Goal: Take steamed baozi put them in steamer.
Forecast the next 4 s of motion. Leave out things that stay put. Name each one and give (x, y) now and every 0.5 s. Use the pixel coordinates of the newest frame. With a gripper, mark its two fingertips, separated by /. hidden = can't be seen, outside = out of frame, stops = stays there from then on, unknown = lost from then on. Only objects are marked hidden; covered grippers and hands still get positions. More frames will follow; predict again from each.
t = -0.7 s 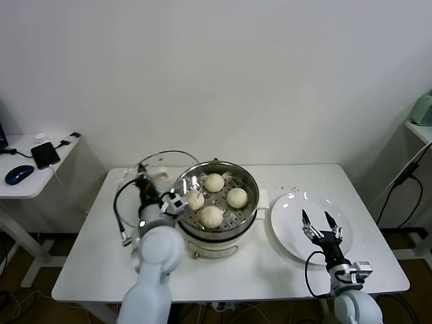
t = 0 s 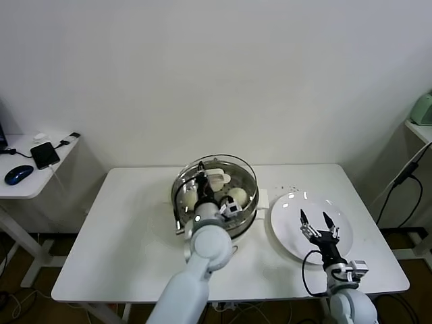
robot's left gripper: (196, 162)/(197, 164) (202, 165)/(202, 168) (204, 169)/(205, 171) (202, 170)/(202, 173) (205, 170)/(210, 186) (194, 169)/(205, 190) (145, 176)/(168, 192) (130, 225)/(160, 232) (129, 250)/(159, 254)
robot's right gripper: (326, 215)/(303, 212) (325, 216)/(303, 213) (322, 217)/(300, 213) (323, 217)/(301, 214) (321, 218)/(299, 215) (320, 221)/(298, 218) (313, 231)/(290, 232) (310, 241)/(286, 243) (315, 245)/(290, 248)

